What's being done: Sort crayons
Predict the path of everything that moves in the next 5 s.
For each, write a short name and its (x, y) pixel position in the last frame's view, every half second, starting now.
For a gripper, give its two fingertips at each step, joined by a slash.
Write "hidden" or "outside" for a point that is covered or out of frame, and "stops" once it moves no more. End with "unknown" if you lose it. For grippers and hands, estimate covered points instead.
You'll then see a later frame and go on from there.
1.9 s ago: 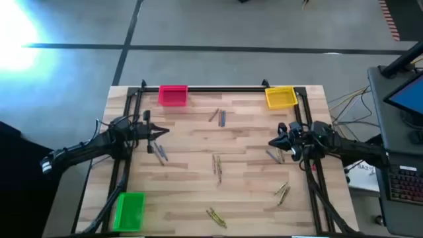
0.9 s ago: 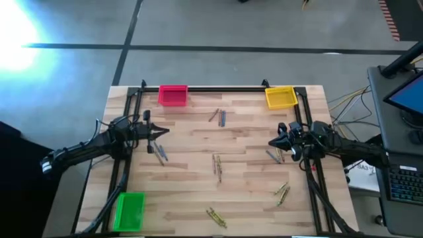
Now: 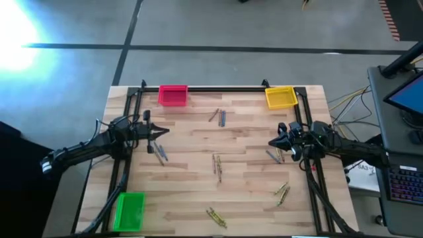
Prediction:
robot's left gripper: (170, 131)/(170, 131) (169, 126)/(169, 126) (168, 123)/(168, 123) (168, 123)/(168, 123) (168, 123)/(168, 123) (168, 120)/(168, 120) (167, 119)/(169, 121) (165, 113)/(169, 116) (169, 116)/(173, 119) (175, 115)/(178, 119) (185, 117)/(188, 121)
robot's right gripper: (267, 145)/(267, 145) (267, 145)/(267, 145) (267, 145)/(267, 145) (267, 145)/(267, 145) (267, 145)/(267, 145) (267, 145)/(267, 145) (267, 145)/(267, 145) (267, 145)/(267, 145) (268, 142)/(267, 142) (267, 123)/(267, 123) (259, 133)/(259, 133)

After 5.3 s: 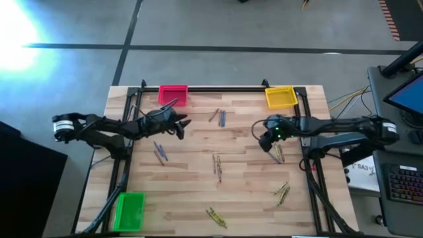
robot's left gripper: (188, 116)/(191, 120) (179, 114)/(182, 118) (175, 114)/(177, 118) (166, 111)/(168, 115) (160, 111)/(162, 115) (162, 113)/(164, 116) (162, 113)/(164, 117) (164, 114)/(167, 117) (167, 115)/(170, 118) stops
robot's right gripper: (260, 138)/(260, 138) (255, 140)/(255, 140) (258, 145)/(258, 145) (269, 142)/(271, 140) (275, 144)/(281, 140) (280, 146)/(286, 142) (281, 147)/(284, 144) (271, 144)/(275, 141) (269, 145)/(273, 142) (278, 148)/(281, 146) (278, 149)/(282, 147)

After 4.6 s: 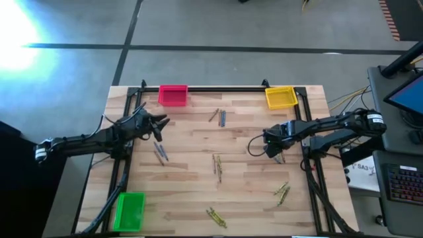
robot's left gripper: (167, 116)/(170, 119) (167, 116)/(170, 119) (165, 114)/(168, 117) (165, 116)/(169, 118) (167, 116)/(170, 118) (169, 119)/(171, 121) (170, 120)/(172, 122) (171, 118)/(173, 120) (170, 121)/(172, 123) (170, 122)/(172, 124) (181, 114)/(183, 116)
robot's right gripper: (278, 148)/(281, 146) (278, 149)/(282, 147) (272, 148)/(276, 146) (275, 151)/(279, 148) (278, 147)/(281, 145) (282, 151)/(284, 149) (269, 146)/(269, 145) (271, 99)/(272, 99) (277, 89)/(279, 88) (266, 96)/(271, 93) (243, 121)/(247, 117)

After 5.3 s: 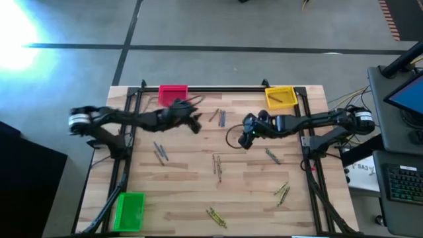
reddish brown crayon: (213, 115) hidden hidden hidden hidden hidden (177, 101) stops
violet blue crayon: (224, 118) (224, 118) (227, 120) (234, 125) (242, 132) (247, 136) hidden hidden hidden hidden hidden
brown crayon: (159, 158) (159, 158) (159, 158) (159, 158) (159, 158) (159, 158) (159, 158) (159, 158) (155, 159) (146, 162) (136, 164)
blue crayon: (164, 153) (164, 153) (164, 153) (164, 153) (164, 153) (164, 153) (164, 153) (164, 153) (163, 153) (160, 153) (158, 159)
robot's left gripper: (198, 109)/(202, 113) (212, 115)/(215, 119) (211, 119)/(212, 121) (197, 109)/(197, 109) (176, 95)/(176, 95) (172, 94)/(177, 95) (176, 118)/(179, 122) (169, 138)/(172, 142) (161, 147)/(164, 149) (165, 147)/(168, 151) (168, 147)/(168, 147)
robot's right gripper: (243, 130)/(247, 126) (251, 131)/(255, 127) (252, 135)/(256, 132) (252, 136)/(255, 133) (251, 136)/(254, 133) (251, 137)/(254, 133) (257, 147)/(259, 144) (252, 145)/(254, 142) (254, 144)/(256, 141) (255, 142)/(257, 139) (255, 138)/(257, 136)

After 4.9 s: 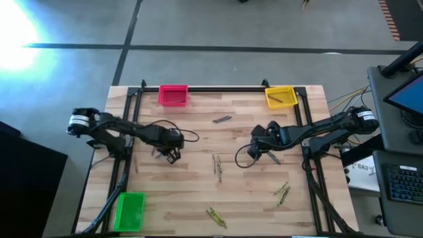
blue crayon: (154, 148) hidden hidden (144, 144) stops
blue crayon: (161, 153) (144, 181) hidden hidden (133, 210) stops
robot's left gripper: (167, 148)/(168, 149) (151, 182)/(151, 182) (137, 209)/(137, 210) (132, 201)/(133, 207) (135, 169)/(138, 175) (134, 168)/(138, 172) (130, 167)/(134, 171) (128, 166)/(132, 170) (136, 164)/(138, 168) (152, 170)/(154, 174) (155, 171)/(156, 174)

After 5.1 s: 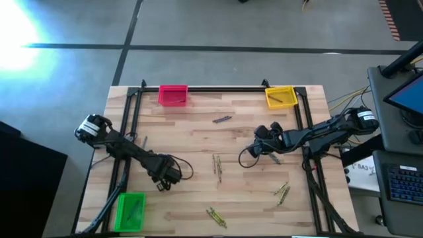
brown crayon: hidden hidden hidden (183, 194) (183, 194) (183, 194) (183, 194) (183, 194) (183, 194) (180, 192) (175, 190)
robot's left gripper: (156, 171)/(157, 173) (164, 167)/(166, 170) (180, 179)/(185, 185) (186, 184)/(190, 191) (187, 185)/(191, 192) (185, 181)/(188, 187) (185, 180)/(186, 183) (186, 167)/(188, 170) (182, 173)/(185, 176) (179, 182)/(186, 190) (177, 180)/(180, 183)

